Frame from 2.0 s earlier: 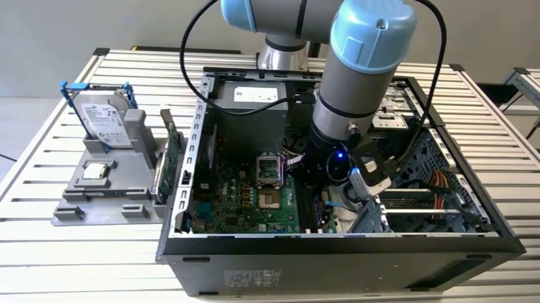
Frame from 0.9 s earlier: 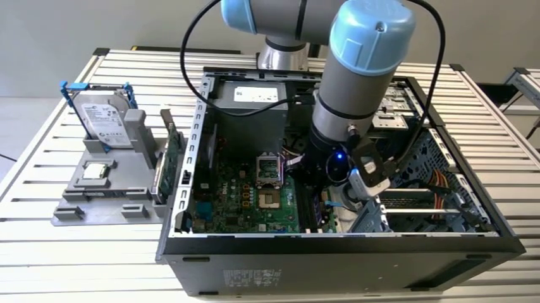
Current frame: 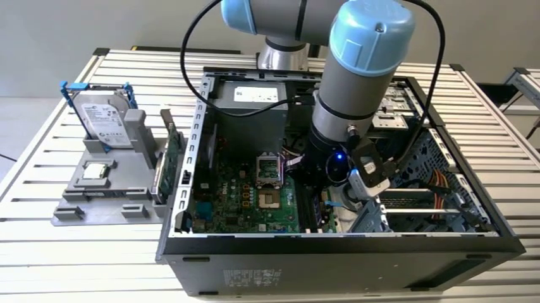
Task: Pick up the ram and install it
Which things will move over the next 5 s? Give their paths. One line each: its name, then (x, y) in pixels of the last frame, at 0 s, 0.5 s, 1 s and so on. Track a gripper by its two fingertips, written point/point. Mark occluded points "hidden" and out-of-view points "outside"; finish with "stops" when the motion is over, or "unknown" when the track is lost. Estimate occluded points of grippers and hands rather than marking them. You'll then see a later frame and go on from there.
gripper: (315, 194)/(315, 194) (339, 190)/(293, 190) (339, 189)/(293, 189) (341, 185)/(294, 184) (343, 181)/(295, 181) (317, 185)/(317, 185) stops

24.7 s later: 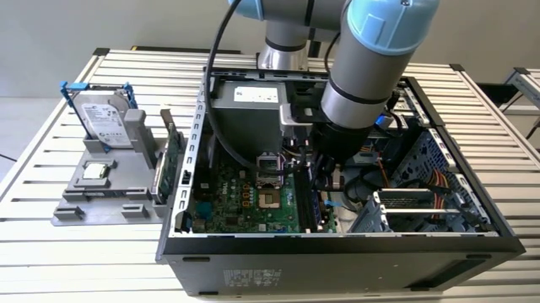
gripper: (316, 188)/(316, 188) (317, 184)/(317, 184) (318, 181)/(318, 181) (319, 179)/(319, 179) (320, 177)/(320, 177) (321, 174)/(321, 174) (322, 170)/(322, 170) (324, 167)/(324, 167) (325, 164)/(325, 164) (325, 162)/(325, 162) (326, 159)/(326, 159)

